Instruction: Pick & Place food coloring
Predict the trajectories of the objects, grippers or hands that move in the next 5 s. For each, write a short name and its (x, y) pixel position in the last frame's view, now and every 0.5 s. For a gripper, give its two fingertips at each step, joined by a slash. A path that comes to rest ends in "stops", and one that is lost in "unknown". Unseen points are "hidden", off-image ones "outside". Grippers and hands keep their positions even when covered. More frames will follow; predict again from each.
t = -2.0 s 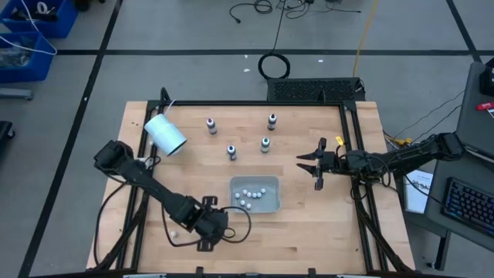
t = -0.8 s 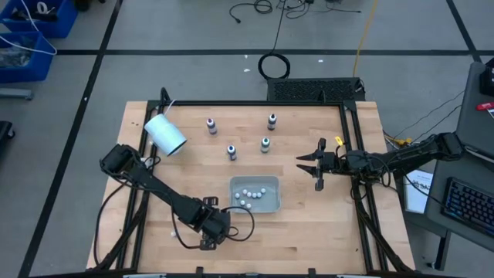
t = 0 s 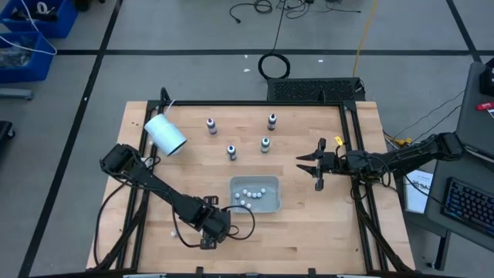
robot's left gripper: (218, 221)/(218, 231) (218, 225)/(218, 228) (219, 225)/(219, 227) (221, 221)/(221, 223) (234, 192)/(234, 194) (240, 182)/(239, 184) (237, 185)/(237, 186) (239, 189)/(239, 189) (232, 188)/(232, 190) (212, 214)/(211, 221) (204, 224)/(205, 237)

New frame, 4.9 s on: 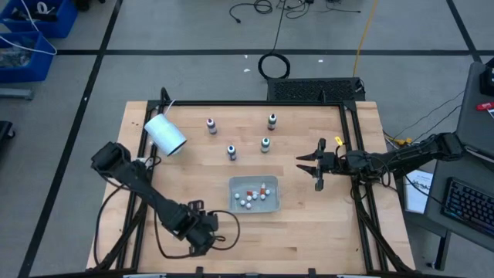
robot's left gripper: (206, 224)/(207, 237) (204, 227)/(205, 240) (203, 227)/(204, 240) (206, 231)/(206, 235) (212, 229)/(211, 232) (232, 198)/(231, 201) (242, 178)/(241, 181) (241, 186)/(240, 188) (243, 190)/(241, 192) (244, 188)/(241, 192) (246, 186)/(242, 195)

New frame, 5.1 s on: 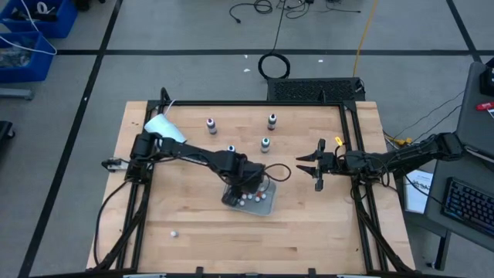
robot's left gripper: (245, 186)/(241, 194) (220, 187)/(220, 196) (186, 217)/(189, 224) (177, 228)/(181, 233) (169, 228)/(174, 233) (172, 230)/(177, 236) (173, 230)/(177, 235) (172, 231)/(176, 235) (174, 231)/(175, 233) (186, 218)/(187, 221) (223, 181)/(223, 184)

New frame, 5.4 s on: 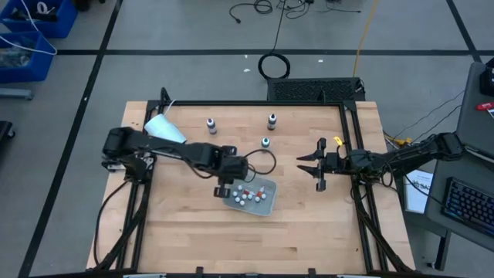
robot's left gripper: (235, 174)/(234, 177) (236, 180)/(235, 182) (234, 185)/(234, 187) (234, 186)/(234, 190) (236, 182)/(235, 191) (231, 161)/(230, 172) (204, 157)/(203, 167) (192, 153)/(192, 164) (188, 153)/(189, 163) (191, 151)/(192, 161) (192, 150)/(194, 159)
robot's right gripper: (296, 164)/(297, 159) (296, 164)/(297, 159) (296, 164)/(297, 159) (296, 164)/(297, 159) (296, 164)/(297, 159) (296, 165)/(296, 159) (296, 165)/(296, 160) (296, 165)/(296, 160) (296, 165)/(296, 160) (298, 165)/(298, 159) (291, 137)/(293, 132)

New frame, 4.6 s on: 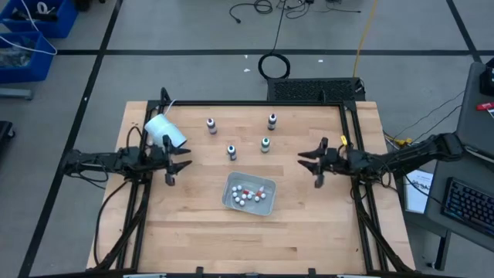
black food coloring bottle: (272, 122) (272, 122) (272, 122) (272, 122) (272, 122) (268, 129) (263, 138) (260, 144) hidden (268, 188) (270, 189)
robot's right gripper: (297, 160)/(298, 155) (286, 135)/(288, 131) (274, 125)/(277, 116) (271, 124)/(274, 116) (270, 124)/(272, 116) (269, 121)/(271, 117) (267, 118)/(268, 114) (256, 169)/(256, 163) (263, 182)/(263, 176) (267, 187)/(267, 181) (268, 190)/(268, 184)

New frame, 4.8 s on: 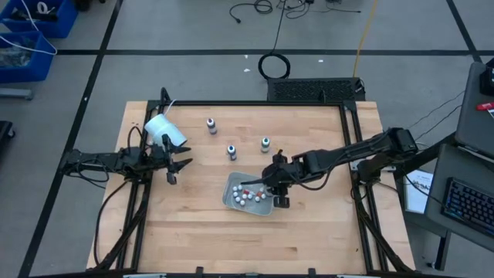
robot's right gripper: (268, 190)/(268, 184) (268, 190)/(268, 184) (268, 188)/(268, 183) (265, 192)/(265, 181) (265, 150)/(267, 139) (264, 146)/(266, 137) (263, 149)/(265, 140) (263, 145)/(264, 140) (258, 151)/(259, 145) (255, 185)/(254, 179) (256, 185)/(256, 180)

